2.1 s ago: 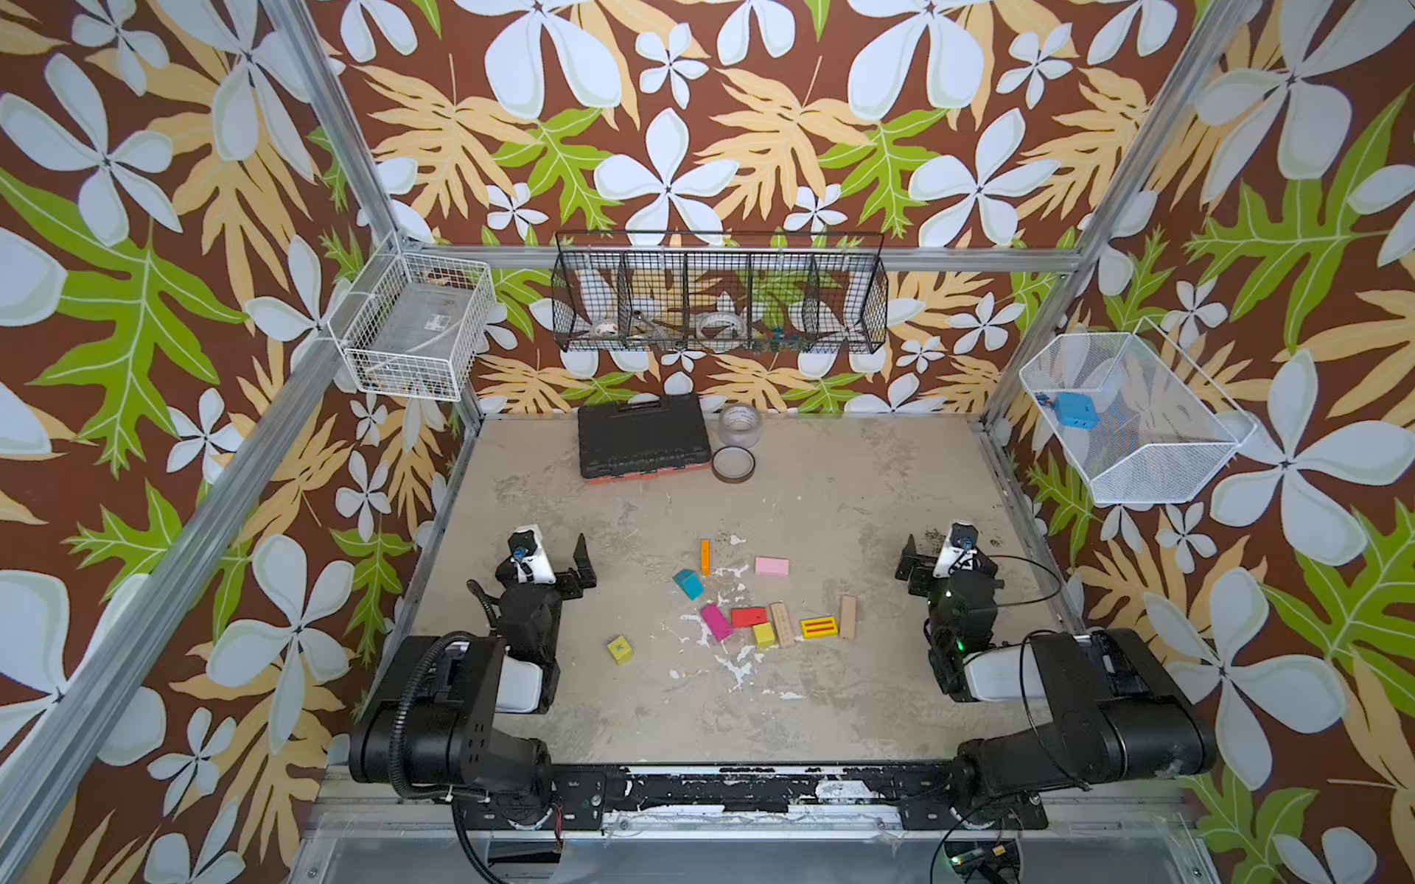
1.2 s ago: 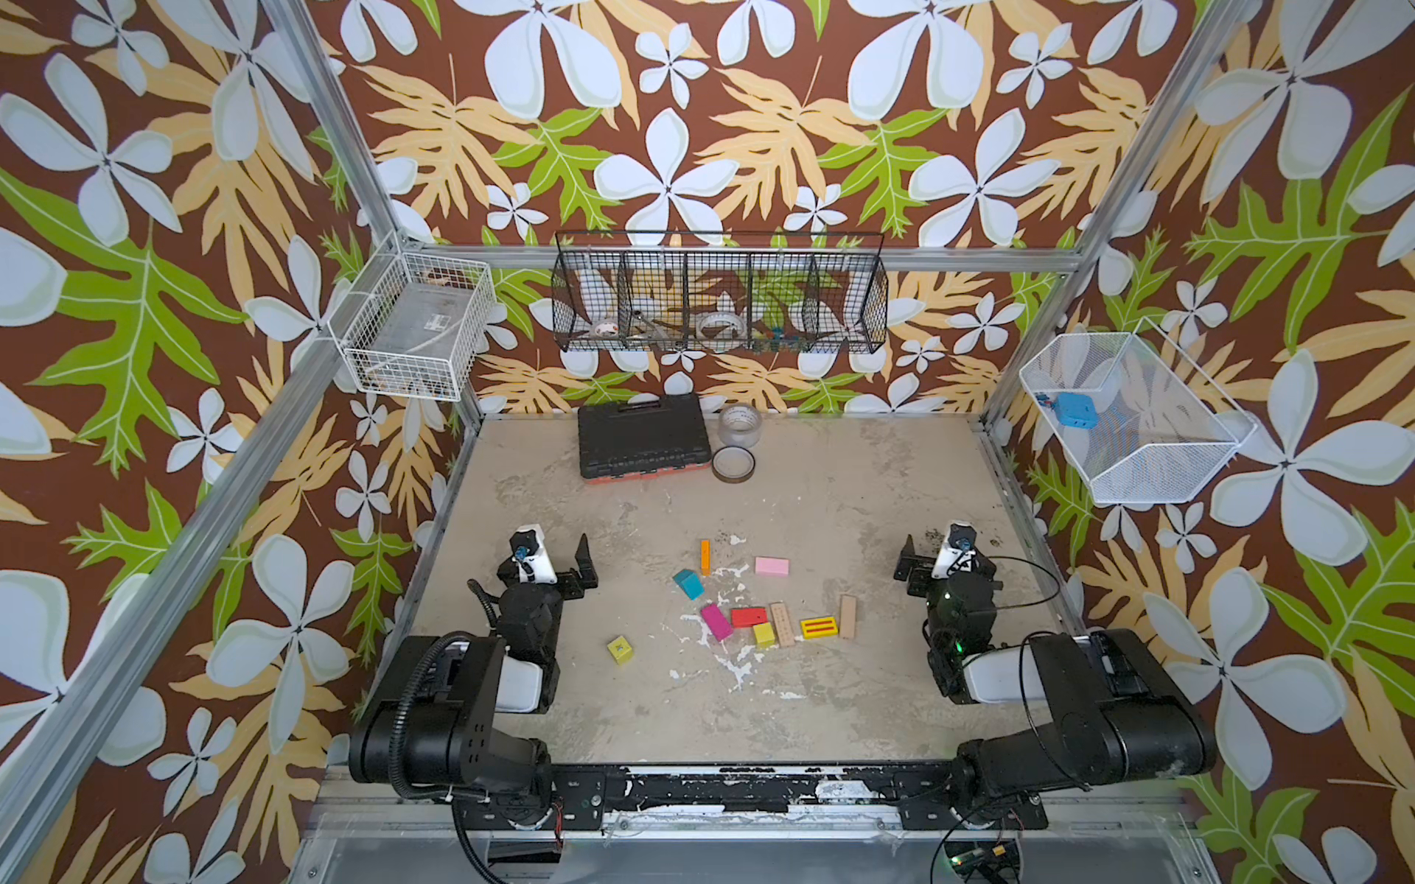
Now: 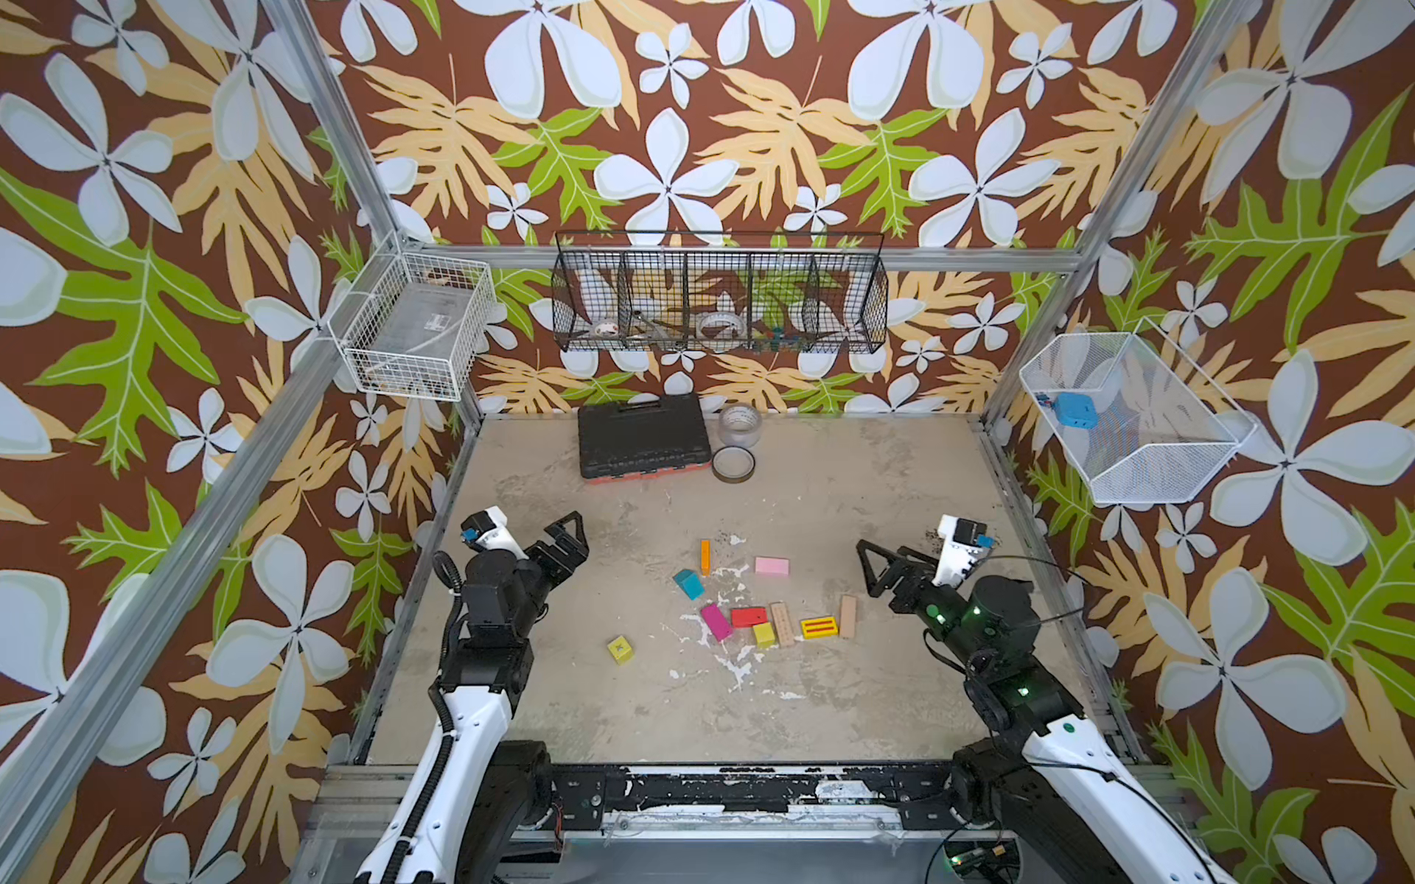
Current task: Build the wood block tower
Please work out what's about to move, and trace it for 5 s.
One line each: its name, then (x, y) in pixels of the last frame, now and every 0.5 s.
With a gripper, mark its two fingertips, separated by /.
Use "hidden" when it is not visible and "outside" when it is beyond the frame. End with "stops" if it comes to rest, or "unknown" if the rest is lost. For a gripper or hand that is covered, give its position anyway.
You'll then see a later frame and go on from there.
robot's left gripper: (541, 545)/(578, 515) (608, 564)/(641, 543) (636, 543)/(673, 529) stops
robot's right gripper: (860, 543)/(898, 549) (801, 585)/(847, 585) (838, 608)/(879, 612) (839, 612)/(868, 614) (839, 608)/(850, 609) (823, 568)/(834, 568) (843, 507)/(855, 508) (847, 535)/(858, 534) stops

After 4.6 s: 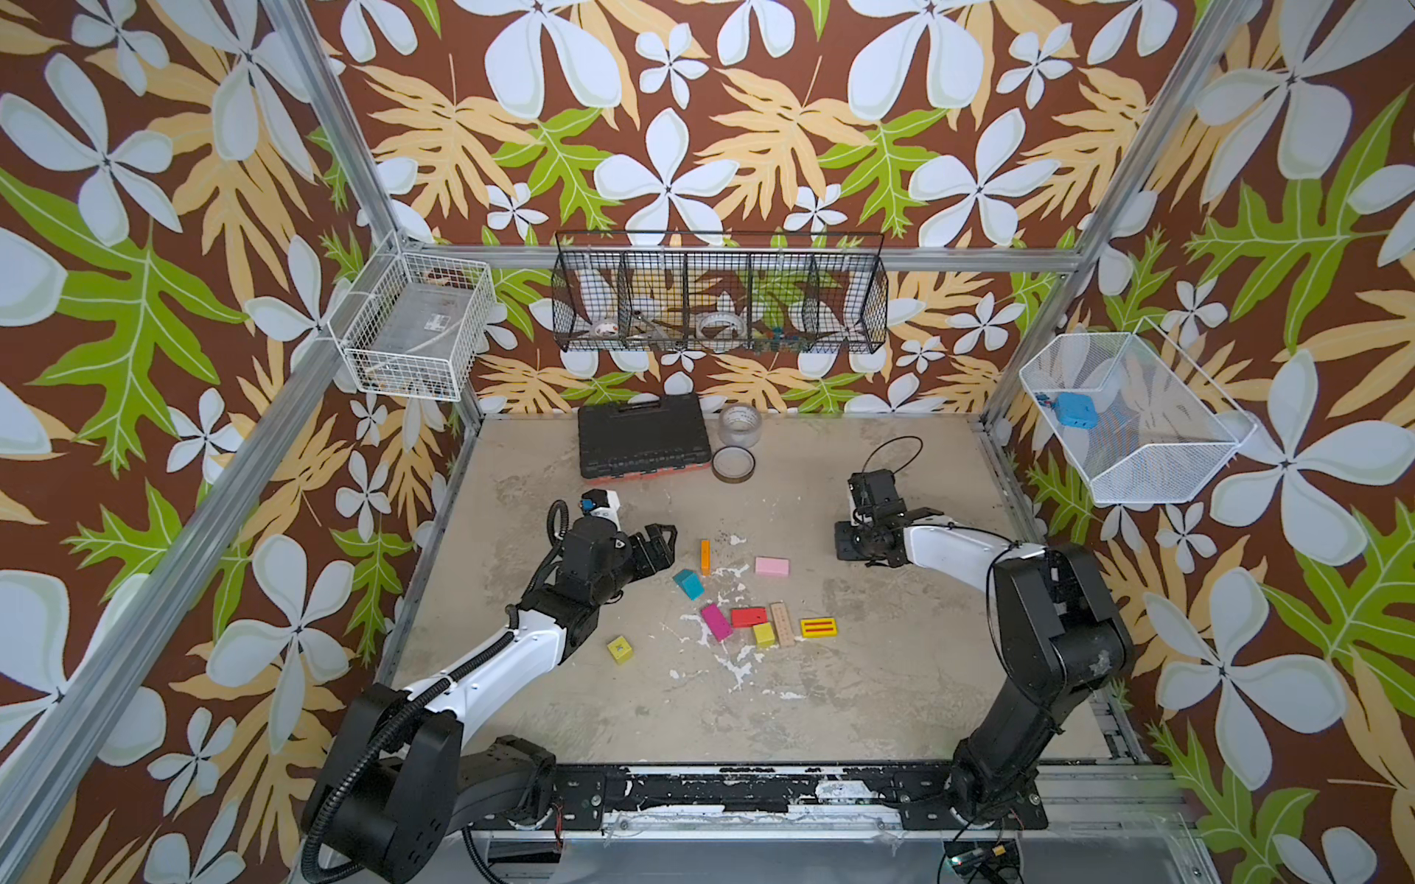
robot's left gripper: (635, 545)/(675, 530) (635, 544)/(675, 529) (629, 543)/(669, 528) (600, 544)/(643, 526) (609, 514)/(655, 492) (623, 572)/(676, 565) (616, 566)/(670, 561) (614, 562)/(669, 557) (615, 555)/(666, 544) (629, 571)/(670, 562) (634, 570)/(676, 560)
robot's right gripper: (844, 543)/(858, 542) (843, 544)/(858, 544) (847, 535)/(873, 538) (820, 606)/(851, 605) (809, 603)/(840, 596) (811, 611)/(843, 602) (786, 620)/(812, 609) (765, 632)/(787, 619) (774, 623)/(784, 617) (796, 546)/(807, 543) (817, 549)/(827, 548)

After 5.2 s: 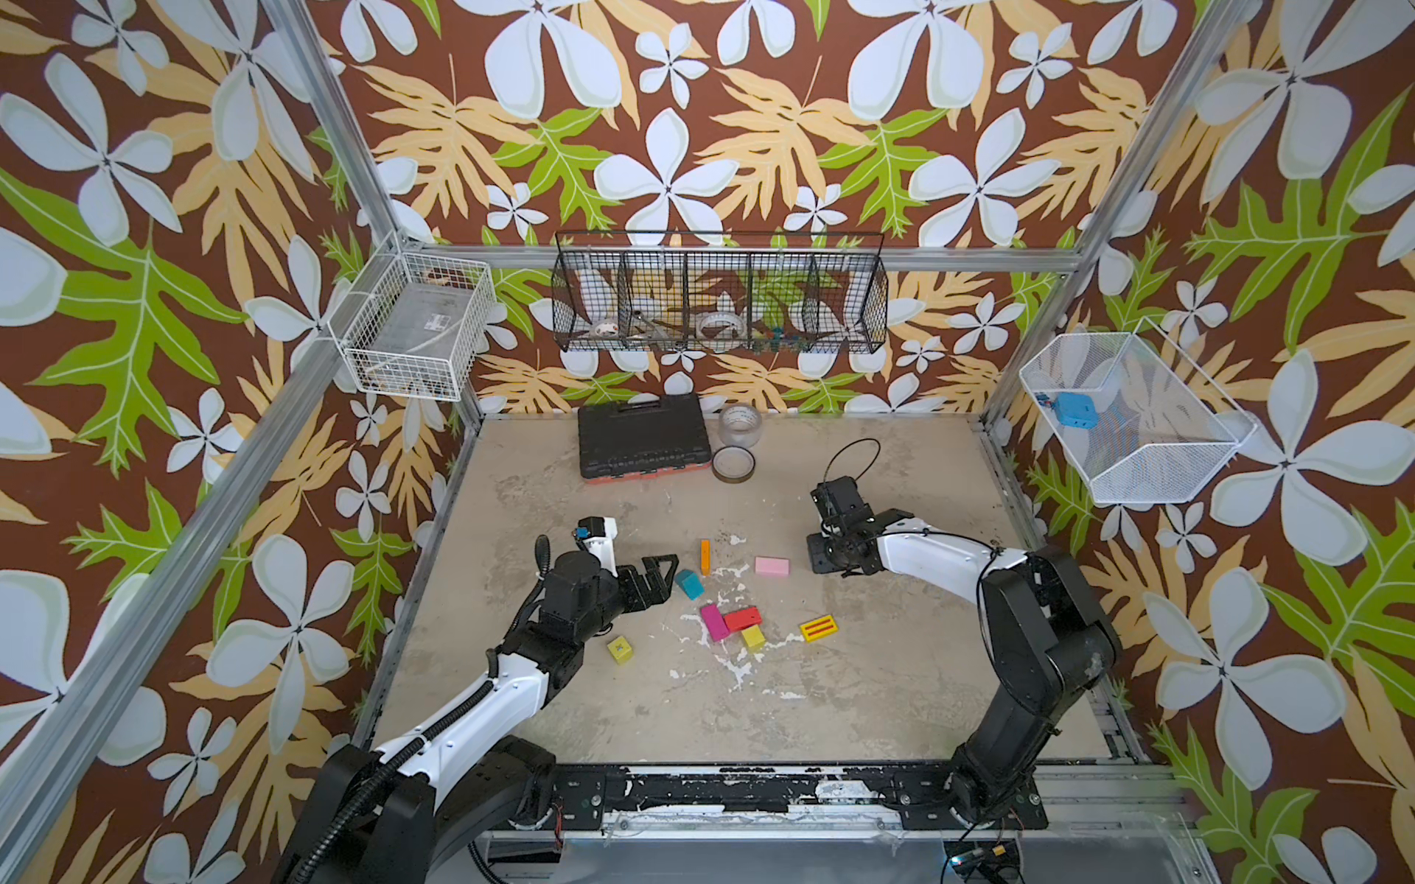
robot's right gripper: (821, 554)/(832, 553) (826, 556)/(836, 555) (830, 549)/(840, 548) (830, 552)/(840, 551) (822, 551)/(847, 549) (822, 552)/(866, 549) stops

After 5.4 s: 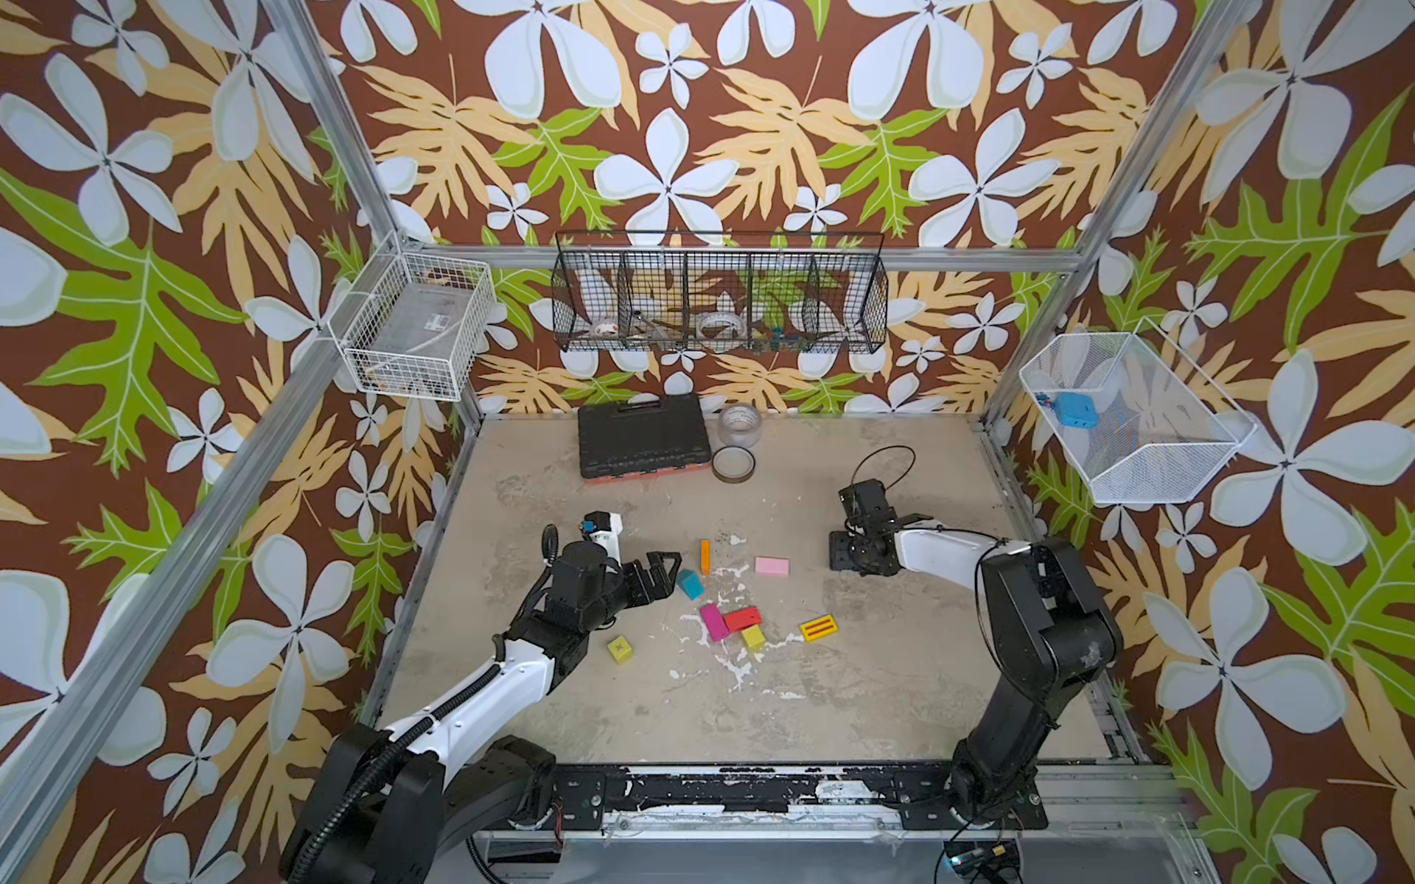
robot's right gripper: (834, 556)/(867, 558) (830, 558)/(873, 559) (846, 555)/(890, 557) (850, 581)/(892, 583) (849, 583)/(886, 585) (847, 577)/(881, 578) (841, 577)/(882, 579) (830, 563)/(868, 564) (834, 554)/(863, 556) (836, 554)/(862, 556) (835, 552)/(876, 555)

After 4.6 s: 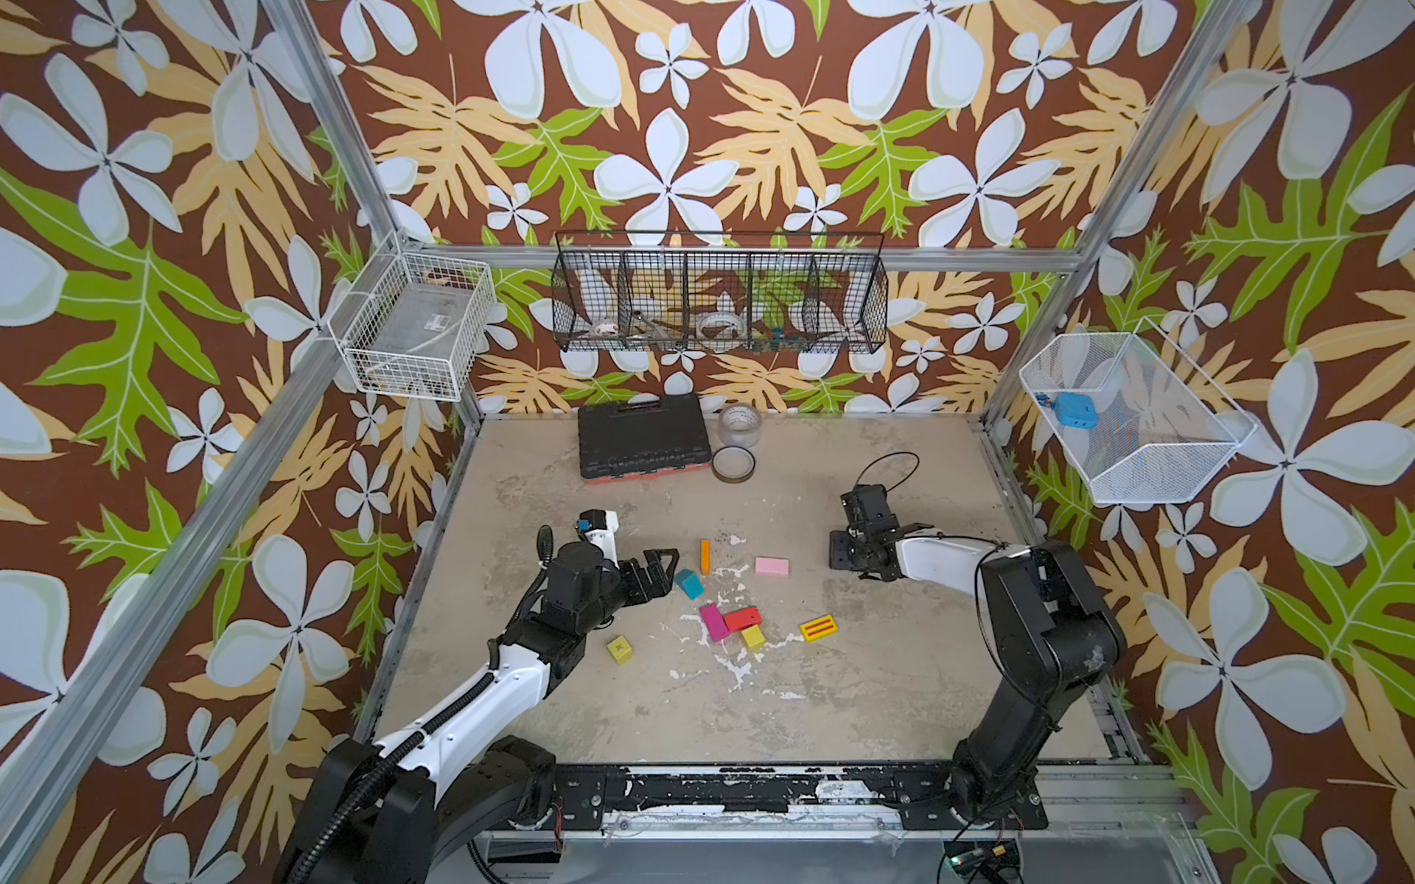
robot's left gripper: (634, 564)/(677, 554) (631, 562)/(674, 552) (621, 576)/(662, 560) (598, 569)/(636, 548) (557, 560)/(595, 534) (566, 521)/(598, 475) (621, 548)/(661, 505) (632, 527)/(674, 489) (617, 573)/(651, 546) (606, 565)/(640, 547) (608, 559)/(642, 544)
robot's right gripper: (834, 554)/(864, 556) (835, 546)/(879, 549) (809, 585)/(853, 577) (809, 654)/(852, 645) (797, 643)/(842, 635) (807, 634)/(854, 628) (798, 631)/(841, 623) (810, 626)/(853, 622) (809, 623)/(845, 619) (809, 624)/(842, 620) (799, 632)/(838, 626)

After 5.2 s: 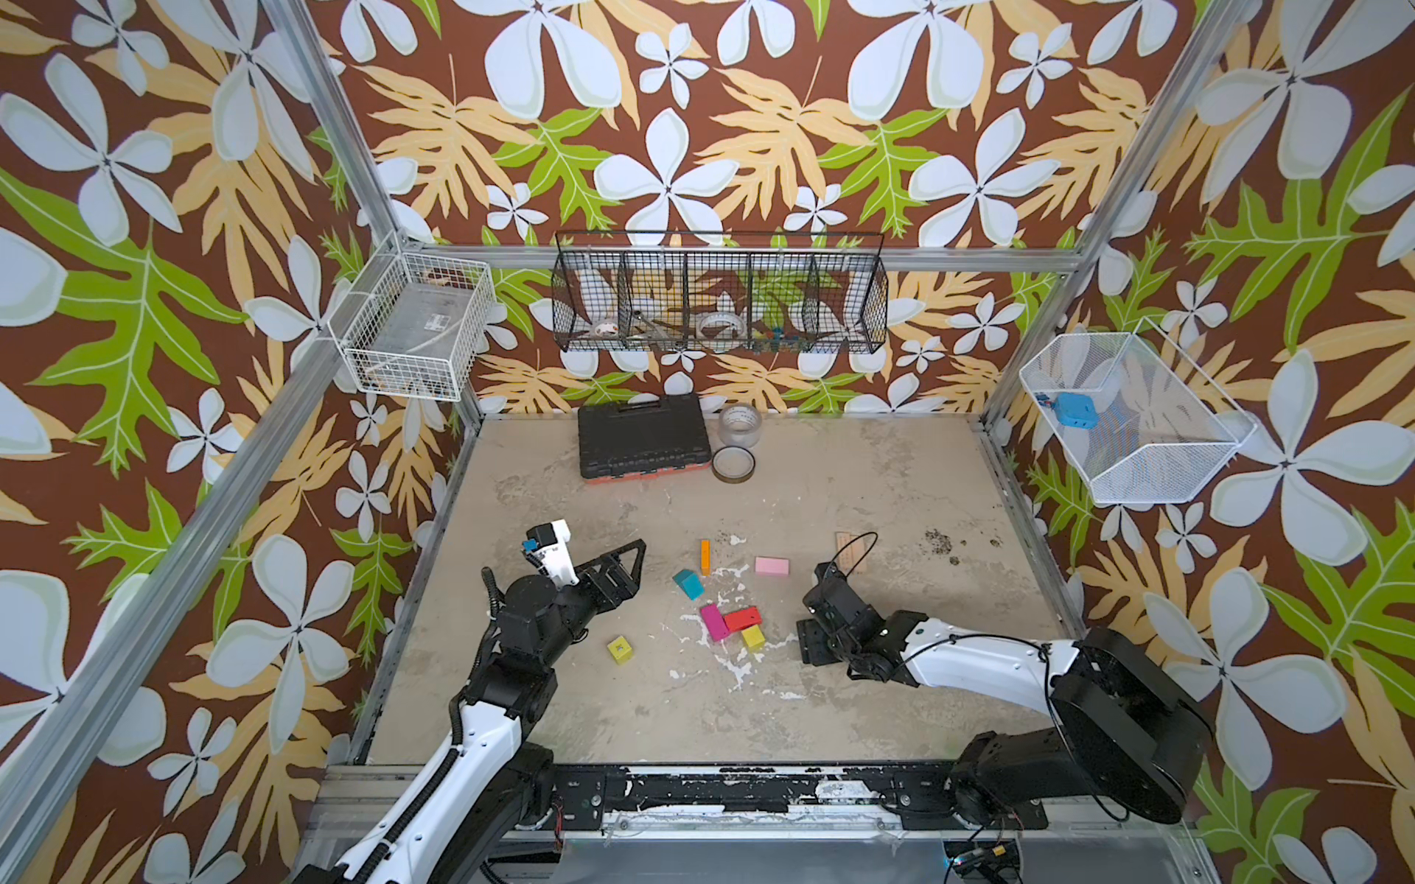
robot's left gripper: (607, 558)/(642, 543) (608, 559)/(643, 544) (613, 562)/(648, 548) (627, 569)/(662, 555) (635, 568)/(672, 554) (639, 571)/(675, 558) (639, 571)/(676, 558) (640, 571)/(677, 557) (641, 571)/(677, 558) (641, 570)/(677, 557) (618, 555)/(657, 542)
robot's right gripper: (801, 637)/(838, 630) (808, 629)/(836, 625) (813, 502)/(843, 501) (838, 528)/(867, 530) (833, 538)/(860, 540) (830, 542)/(856, 544) (836, 542)/(862, 544) (837, 542)/(864, 544) (833, 543)/(868, 545) (841, 534)/(883, 537) (790, 534)/(839, 524)

